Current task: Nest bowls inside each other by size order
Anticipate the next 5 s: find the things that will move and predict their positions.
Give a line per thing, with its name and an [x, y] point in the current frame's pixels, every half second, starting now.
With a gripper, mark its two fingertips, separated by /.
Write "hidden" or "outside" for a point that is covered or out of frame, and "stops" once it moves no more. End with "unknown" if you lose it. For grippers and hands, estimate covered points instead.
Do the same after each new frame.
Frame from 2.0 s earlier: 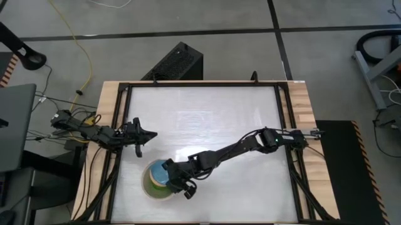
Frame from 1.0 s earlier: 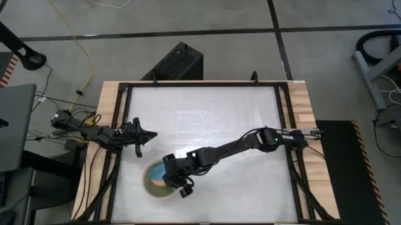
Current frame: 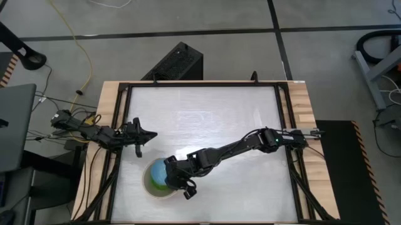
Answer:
right gripper: [166, 182]/[168, 184] [166, 182]/[168, 184] [164, 179]/[166, 181] [165, 177]/[169, 180] [164, 181]/[169, 184] [164, 180]/[169, 183] [157, 170]/[161, 174] [152, 165]/[156, 168] stops

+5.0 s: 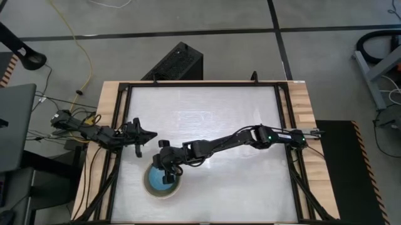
right gripper: [153, 164]/[156, 167] [159, 161]/[162, 163] [168, 156]/[169, 158] [199, 134]/[199, 136] [226, 122]/[226, 123] [237, 120]/[237, 122] [248, 119]/[248, 120] [248, 121]/[248, 122] stops

